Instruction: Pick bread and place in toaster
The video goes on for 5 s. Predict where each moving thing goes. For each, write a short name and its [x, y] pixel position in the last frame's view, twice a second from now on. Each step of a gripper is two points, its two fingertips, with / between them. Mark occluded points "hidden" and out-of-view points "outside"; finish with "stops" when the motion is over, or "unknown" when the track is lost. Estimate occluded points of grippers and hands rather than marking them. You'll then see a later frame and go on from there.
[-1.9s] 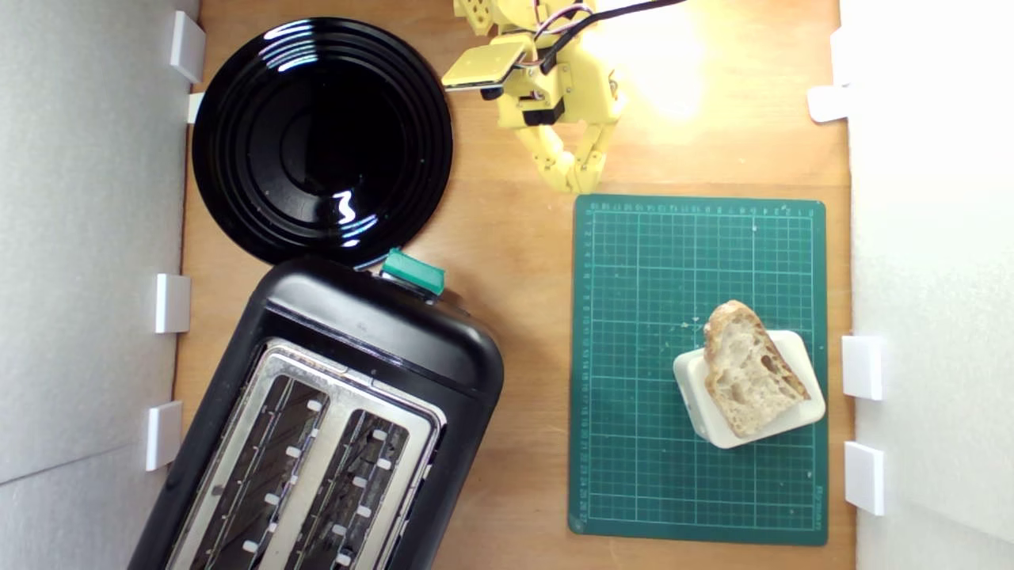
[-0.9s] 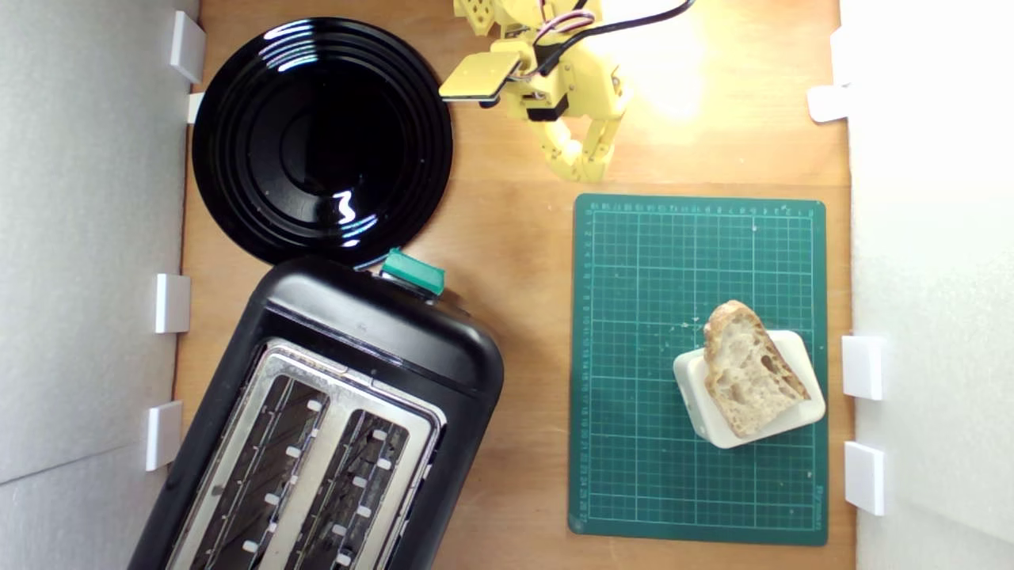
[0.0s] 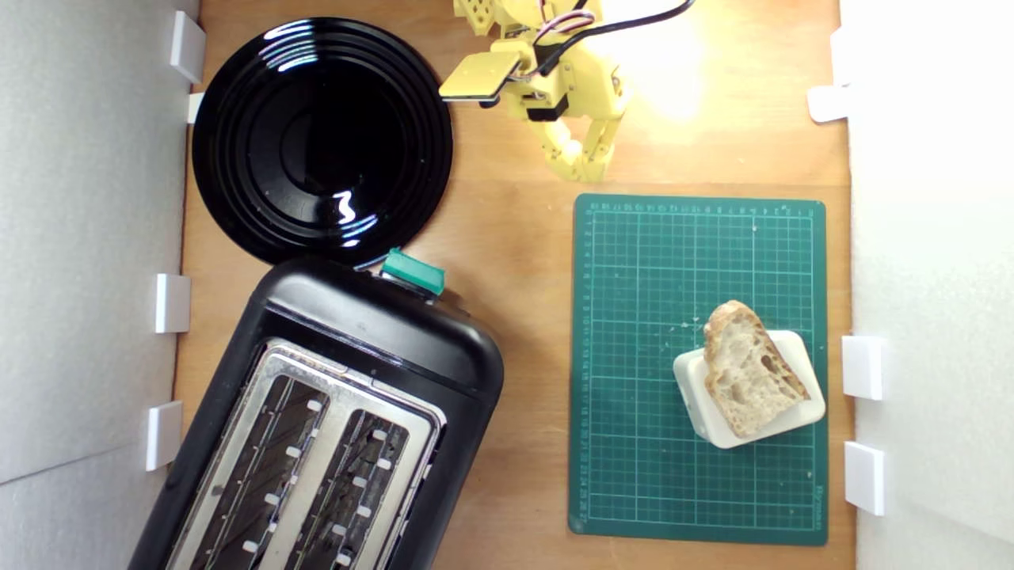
yellow robot gripper: [574, 176]/[585, 179] [575, 176]/[586, 179] [575, 176]/[586, 179] [577, 167]/[588, 170] [592, 176]/[608, 184] [603, 224]/[618, 235] [611, 258]/[625, 269] [643, 257]/[659, 266] [663, 262]/[689, 270] [668, 270]/[704, 279] [679, 282]/[720, 292]

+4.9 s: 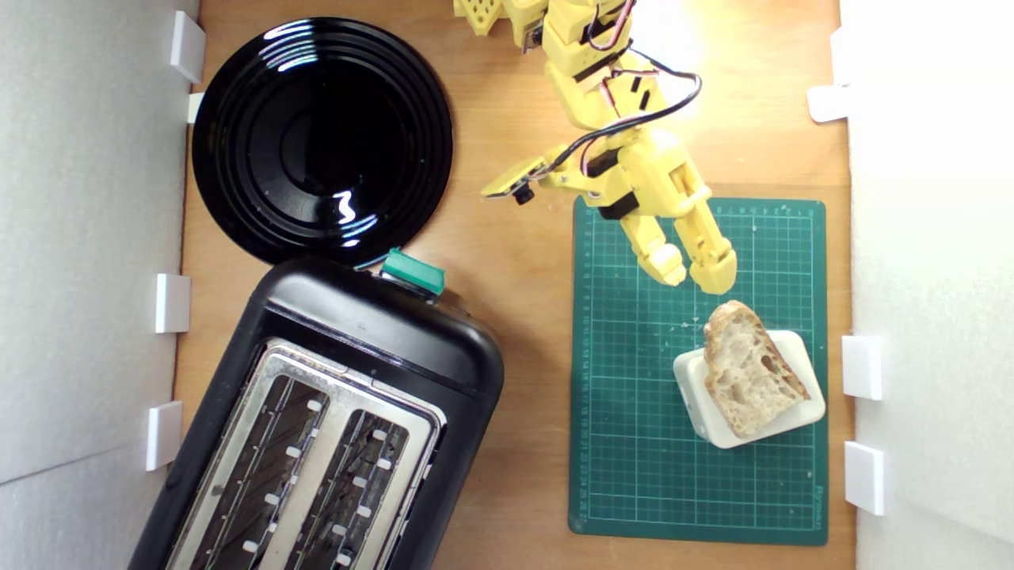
slice of bread: [749, 372] [749, 372] [749, 372] [749, 372] [751, 374] [754, 377] [758, 390] [762, 414] [731, 423] [645, 407] [465, 382]
yellow robot gripper: [677, 280]/[715, 290] [686, 287]/[735, 298] [695, 302]/[746, 313] [704, 317]/[758, 329] [713, 323]/[757, 335] [720, 323]/[753, 335] [722, 329]/[759, 342] [722, 343]/[766, 357] [689, 340]/[743, 353] [605, 311]/[675, 321] [445, 279]/[517, 300]

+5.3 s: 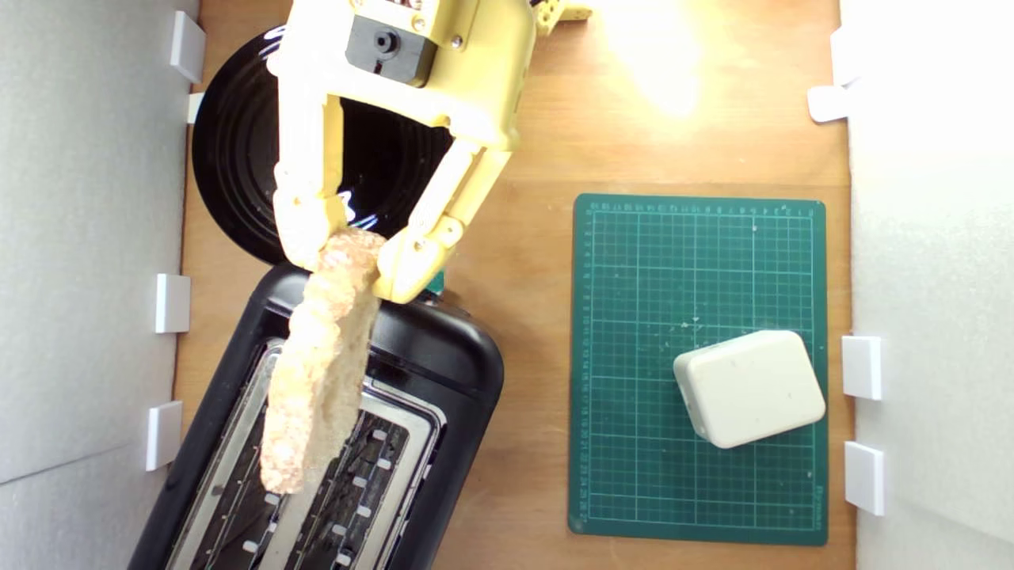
slice of bread: [320, 363] [293, 367] [266, 372] [267, 389] [264, 423] [257, 447] [264, 458] [282, 469] stops
yellow robot gripper: [318, 260]/[387, 291] [290, 275]/[353, 306] [261, 290]/[318, 320] [265, 310]/[317, 340] [261, 348]/[312, 377] [254, 370]/[310, 402] [251, 361]/[324, 402] [250, 344]/[345, 394] [419, 315]/[508, 357] [513, 253]/[567, 293] [539, 206]/[575, 234]

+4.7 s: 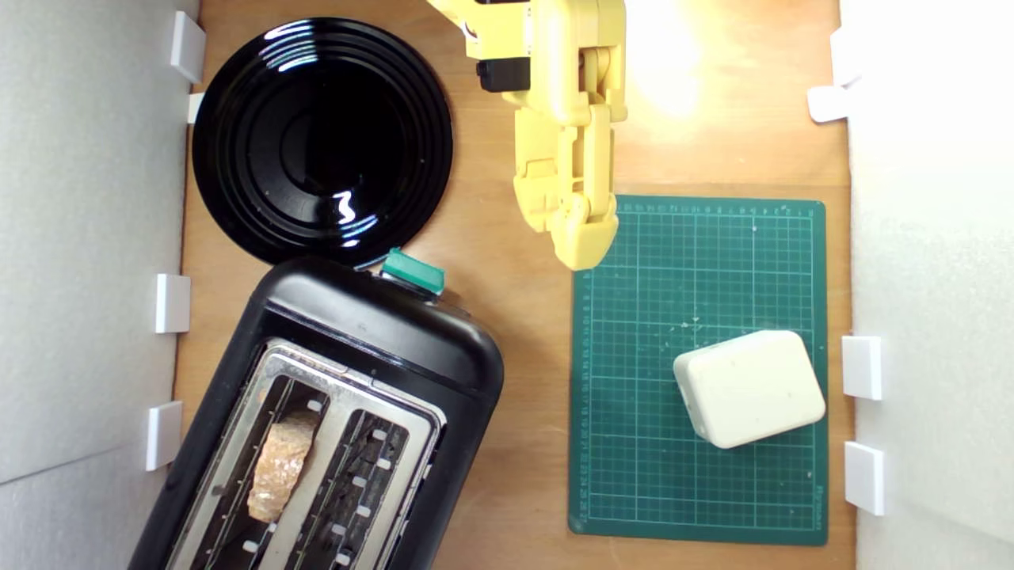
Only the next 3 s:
yellow robot gripper: [543, 225]/[580, 264] [537, 193]/[572, 214] [533, 183]/[550, 194] [531, 181]/[544, 190] stops

